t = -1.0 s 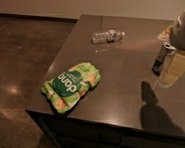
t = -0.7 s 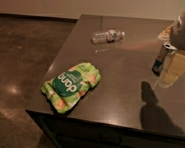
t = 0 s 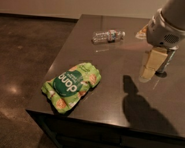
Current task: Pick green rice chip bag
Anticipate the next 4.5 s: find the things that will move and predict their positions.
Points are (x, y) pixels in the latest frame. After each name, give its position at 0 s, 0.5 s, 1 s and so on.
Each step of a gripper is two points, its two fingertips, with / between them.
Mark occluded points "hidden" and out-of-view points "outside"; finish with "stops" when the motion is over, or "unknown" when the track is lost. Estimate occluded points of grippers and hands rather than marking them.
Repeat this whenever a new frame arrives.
green rice chip bag: (71, 86) (71, 86) (71, 86) (71, 86) (71, 86) (71, 86) (72, 86) (74, 83) (78, 75) (78, 66)
robot gripper: (143, 80)/(137, 37) (127, 81)/(117, 39) (111, 81)/(98, 42) (98, 83)/(82, 46) (92, 88)/(74, 54) (92, 89)/(72, 57) (92, 88)/(74, 62) (92, 82)/(80, 64) (91, 70)/(86, 60) (93, 63)/(87, 52)

